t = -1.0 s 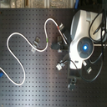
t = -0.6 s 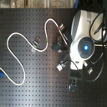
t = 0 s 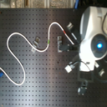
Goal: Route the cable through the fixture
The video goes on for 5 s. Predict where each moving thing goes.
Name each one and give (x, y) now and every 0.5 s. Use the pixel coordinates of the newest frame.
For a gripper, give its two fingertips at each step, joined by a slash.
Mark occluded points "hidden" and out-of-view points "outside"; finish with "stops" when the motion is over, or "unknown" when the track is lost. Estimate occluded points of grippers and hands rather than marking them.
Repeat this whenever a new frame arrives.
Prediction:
robot's right gripper: (80, 52)/(80, 51) (88, 51)/(88, 50) (86, 50)/(86, 49) (83, 50)/(84, 49) (80, 49)/(80, 48) (77, 49)/(78, 48) (75, 49)/(76, 48) (75, 46)/(76, 46) (78, 44)/(79, 44) (79, 44)/(80, 44) (80, 42)/(81, 42)

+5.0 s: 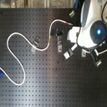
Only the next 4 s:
robot's right gripper: (80, 42)/(81, 42) (80, 38)/(81, 38) (77, 37)/(78, 38) (80, 37)/(81, 38) (83, 37)/(84, 37) (80, 37)/(81, 37) (79, 39)/(80, 40) stops

